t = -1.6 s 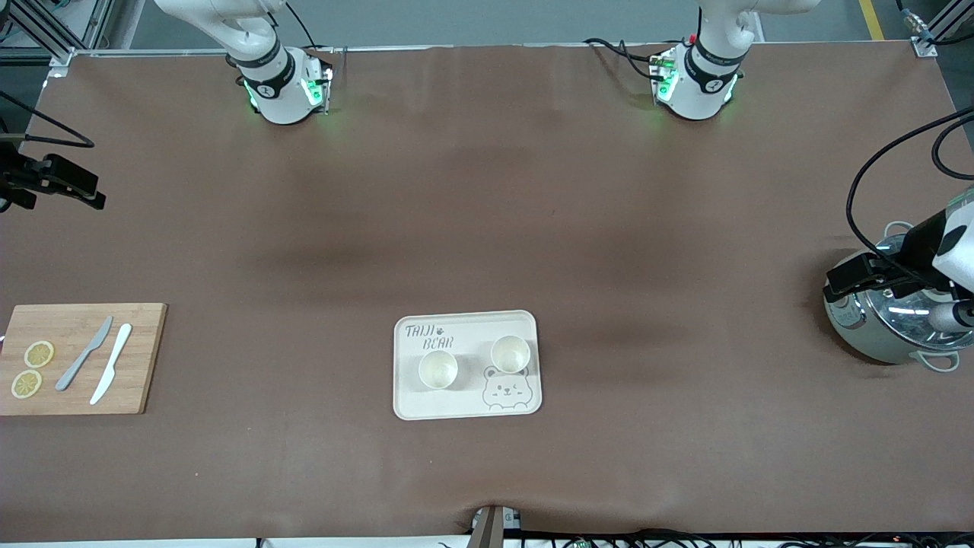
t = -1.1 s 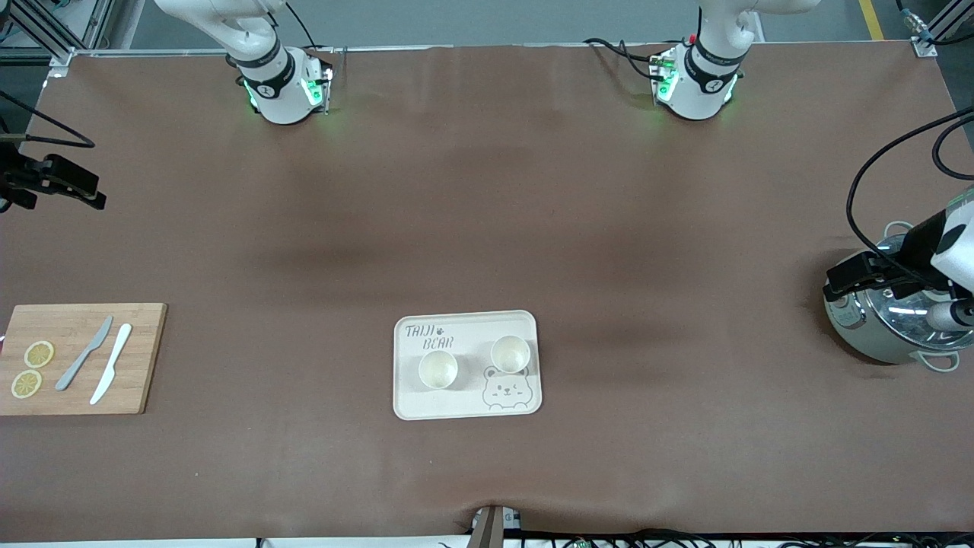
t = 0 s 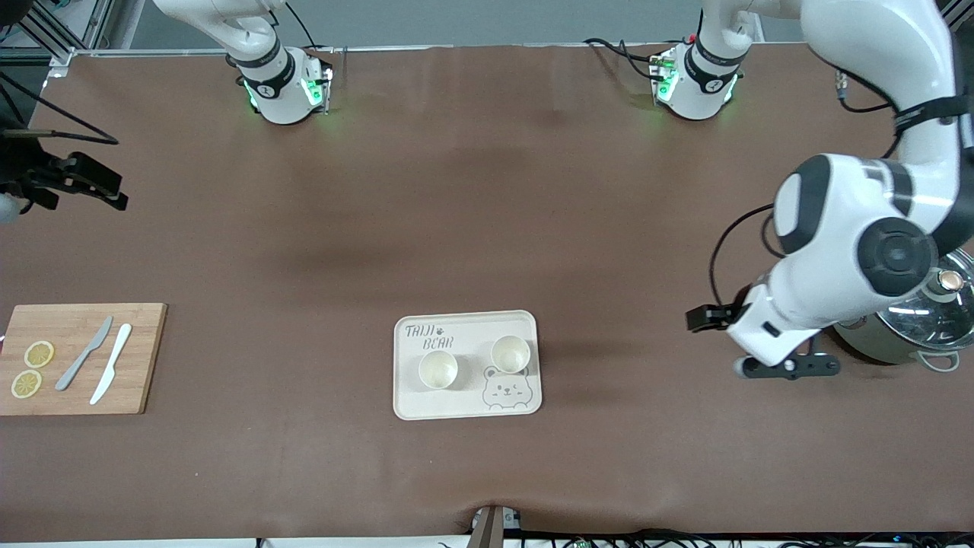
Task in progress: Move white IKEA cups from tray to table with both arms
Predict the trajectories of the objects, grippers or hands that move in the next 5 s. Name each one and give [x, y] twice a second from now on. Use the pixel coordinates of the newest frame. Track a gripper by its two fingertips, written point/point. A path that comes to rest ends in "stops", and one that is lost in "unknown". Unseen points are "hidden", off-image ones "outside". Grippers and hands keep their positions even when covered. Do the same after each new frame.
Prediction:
white cup: [510, 355] [510, 355] [510, 355] [510, 355] [510, 355] [510, 355] [516, 356] [558, 366] [600, 375] [644, 384] [699, 388]
robot's left gripper: [693, 328]/[746, 326] [612, 357]/[660, 345] [545, 366]/[589, 352] [516, 365]/[557, 352] [505, 355]/[545, 343] [510, 354]/[541, 345] [523, 353]/[525, 353] [543, 363]/[544, 362] [587, 368]/[588, 368] [658, 379]/[660, 378] [718, 387]/[719, 386]
robot's right gripper: [61, 205]/[125, 205] [168, 231]/[225, 232] [294, 283]/[345, 289] [356, 320]/[403, 326] [372, 347]/[416, 353] [380, 361]/[423, 367] [386, 366]/[428, 371] [391, 369]/[432, 373] [398, 371]/[438, 375] stops

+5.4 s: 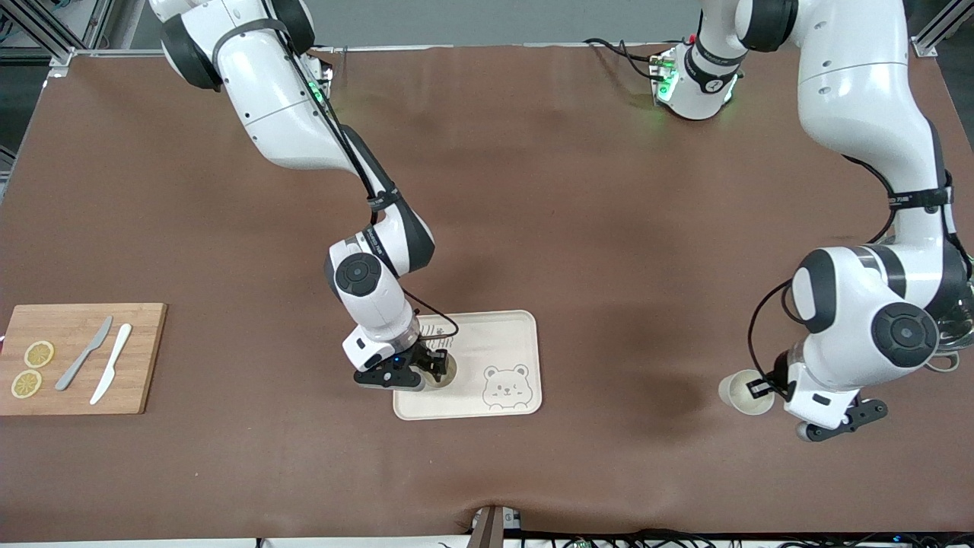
white cup: [437, 370] [434, 369] [431, 368] [404, 362] [322, 357] [246, 362] [237, 376] [239, 388] [245, 398] [250, 403] [252, 406]
robot's left gripper: [760, 388]/[762, 387] [768, 395]/[769, 395] [762, 397]/[763, 396] [755, 399]/[777, 392] [761, 410]/[804, 396] [791, 399]/[839, 386] [813, 355]/[867, 347] [814, 299]/[873, 295] [824, 275]/[887, 272] [834, 267]/[899, 264] [838, 263]/[901, 260]
robot's right gripper: [409, 376]/[439, 377] [423, 379]/[425, 379] [424, 381]/[425, 381] [398, 364]/[400, 364] [307, 359]/[309, 358] [212, 368]/[214, 367] [217, 381]/[219, 380] [224, 398]/[226, 398] [232, 408]/[233, 407] [238, 411]/[239, 410] [234, 412]/[244, 409]

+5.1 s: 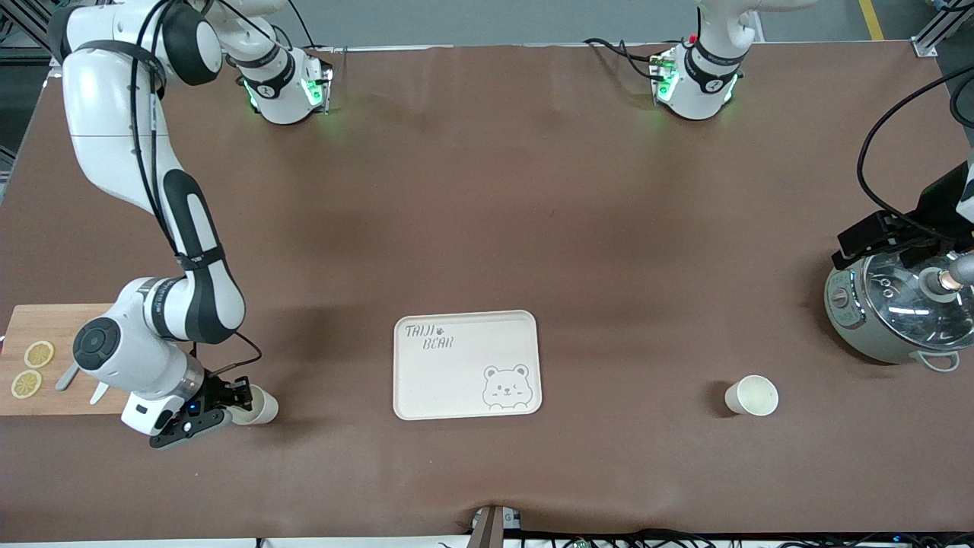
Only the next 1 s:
robot's left gripper: [838, 264]/[900, 263] [835, 266]/[898, 265] [854, 269]/[921, 266]
robot's right gripper: [230, 414]/[248, 407] [212, 419]/[254, 402] [199, 405]/[242, 384]

